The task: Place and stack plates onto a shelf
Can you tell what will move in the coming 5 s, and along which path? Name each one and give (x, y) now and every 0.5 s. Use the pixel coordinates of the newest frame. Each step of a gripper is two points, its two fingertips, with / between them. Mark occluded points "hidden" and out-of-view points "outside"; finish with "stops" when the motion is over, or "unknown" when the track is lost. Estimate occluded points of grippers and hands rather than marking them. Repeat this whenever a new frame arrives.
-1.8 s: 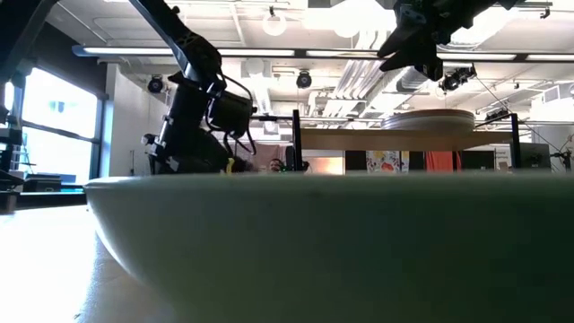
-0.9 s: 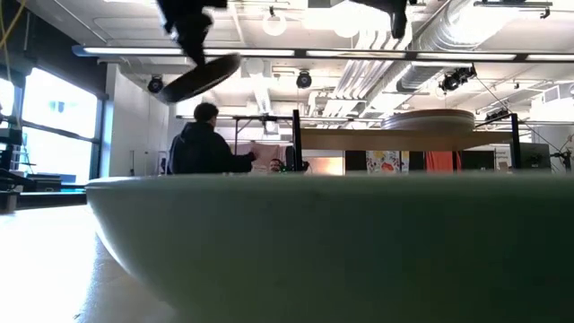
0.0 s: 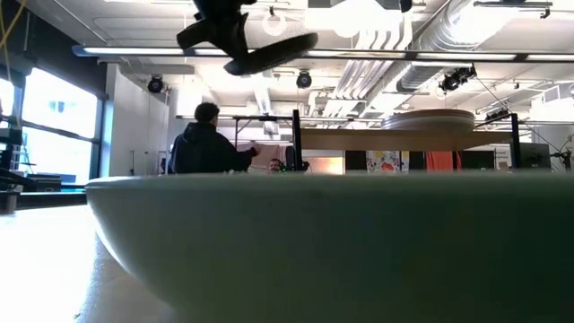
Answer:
black plate: (271, 54) (278, 66) (278, 72) (280, 70) (283, 68) (297, 73) (314, 81) (331, 89) (344, 99) (350, 110) (347, 117)
robot's left gripper: (248, 62)/(248, 62) (243, 74)/(243, 74) (239, 77)/(239, 77) (239, 76)/(239, 76) (241, 75)/(239, 76) (243, 75)/(236, 79) (239, 66)/(234, 72) stops
robot's right gripper: outside (337, 19)/(343, 27) (330, 50)/(337, 57) (322, 63)/(330, 71) (328, 69)/(328, 69) (329, 70)/(329, 70) (345, 71)/(345, 71) (372, 87)/(372, 87) (387, 96)/(387, 96) (389, 105)/(389, 105) (386, 109)/(386, 109)

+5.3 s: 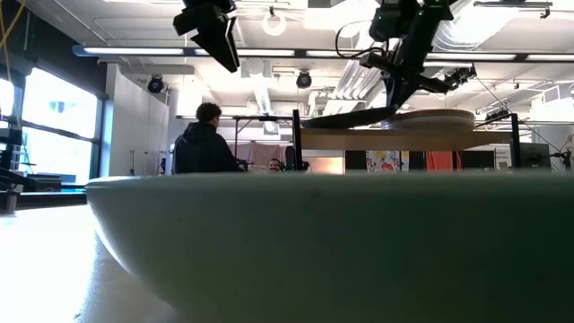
robot's left gripper: (238, 66)/(236, 71) (238, 66)/(236, 71) (238, 66)/(236, 71) (238, 67)/(236, 71) (238, 67)/(236, 71) (238, 67)/(236, 71) (236, 74)/(235, 77) (235, 76)/(234, 79) (235, 76)/(234, 79) (234, 78)/(233, 80) (222, 85)/(221, 84)
robot's right gripper: (388, 114)/(388, 114) (396, 117)/(396, 117) (382, 115)/(382, 115) (377, 121)/(377, 121) (377, 121)/(378, 122) (373, 120)/(379, 122) (368, 113)/(374, 116) (375, 121)/(382, 123) (380, 123)/(387, 125) (371, 102)/(376, 106) (406, 32)/(411, 40)

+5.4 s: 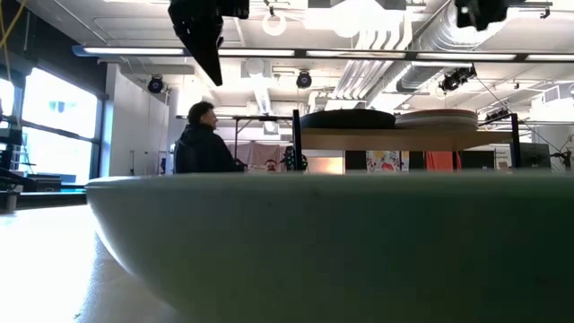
white plate: hidden hidden hidden hidden hidden hidden hidden (570, 123) (480, 48) (371, 68) (346, 58)
robot's right gripper: (479, 19)/(478, 29) (556, 108)/(546, 116) outside outside outside outside outside outside (505, 86)/(505, 86) (413, 84)/(413, 84) (388, 73)/(388, 73)

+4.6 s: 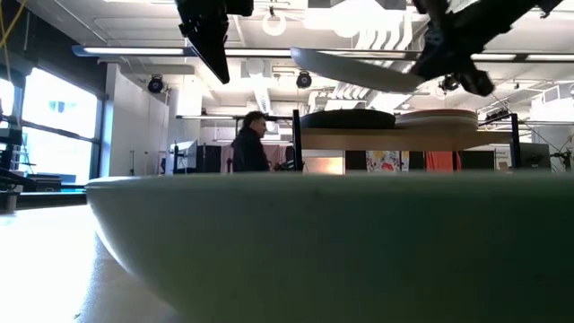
white plate: (357, 71) (346, 57) (348, 50) (350, 86) (350, 111) (350, 112) (350, 114) (350, 116) stops
robot's left gripper: (227, 83)/(228, 82) (227, 83)/(228, 82) (227, 83)/(228, 82) (227, 83)/(228, 82) (227, 83)/(228, 82) (227, 83)/(228, 82) (227, 83)/(228, 82) (227, 85)/(228, 83) (226, 88)/(228, 87) (226, 88)/(228, 87) (213, 106)/(217, 103)
robot's right gripper: (406, 84)/(406, 84) (388, 71)/(388, 71) (388, 60)/(388, 60) (388, 86)/(388, 86) (383, 109)/(383, 109) (382, 111)/(383, 112) (378, 108)/(384, 113) (365, 81)/(370, 89) (364, 103)/(370, 109) (360, 114)/(367, 120) (359, 96)/(365, 104)

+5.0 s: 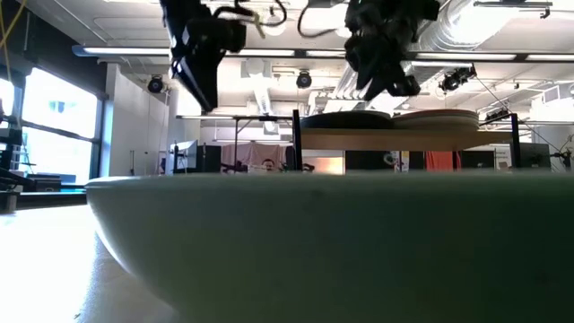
dark teal plate: hidden hidden hidden (300, 183) hidden hidden (290, 100) (285, 71) (282, 53) stops
robot's left gripper: (211, 109)/(216, 106) (224, 133)/(232, 127) (229, 183)/(238, 179) (225, 214)/(235, 211) (236, 211)/(239, 210) (244, 184)/(244, 184) (253, 96)/(253, 96) (254, 57)/(254, 57) (245, 48)/(245, 48) stops
robot's right gripper: (360, 93)/(365, 101) (369, 48)/(374, 57) (372, 39)/(377, 49) (372, 39)/(377, 49) (372, 39)/(377, 49) (372, 41)/(376, 50) (353, 26)/(356, 36) outside (334, 6)/(338, 12) (323, 29)/(329, 36) (323, 38)/(327, 42)

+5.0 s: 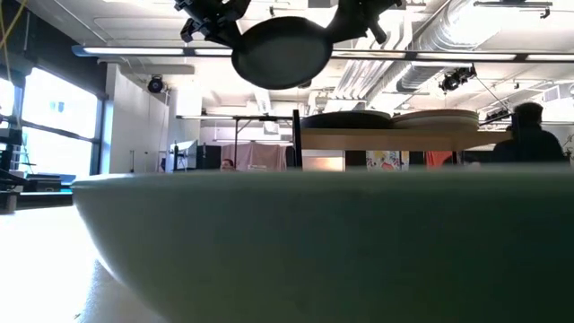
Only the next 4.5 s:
dark teal plate: (282, 53) (284, 54) (289, 52) (294, 51) (329, 75) (341, 99) (343, 109) stops
robot's left gripper: (244, 48)/(245, 48) (246, 47)/(247, 47) (251, 47)/(254, 45) (246, 38)/(253, 32) (237, 24)/(244, 18) (235, 33)/(241, 28) (232, 38)/(238, 32) stops
robot's right gripper: (323, 38)/(327, 42) (327, 42)/(327, 42) (327, 42)/(327, 42) (334, 45)/(334, 45) (366, 64)/(366, 64) (378, 93)/(378, 93) (378, 110)/(378, 110) (380, 110)/(380, 110) (377, 109)/(378, 110) (372, 105)/(380, 109)

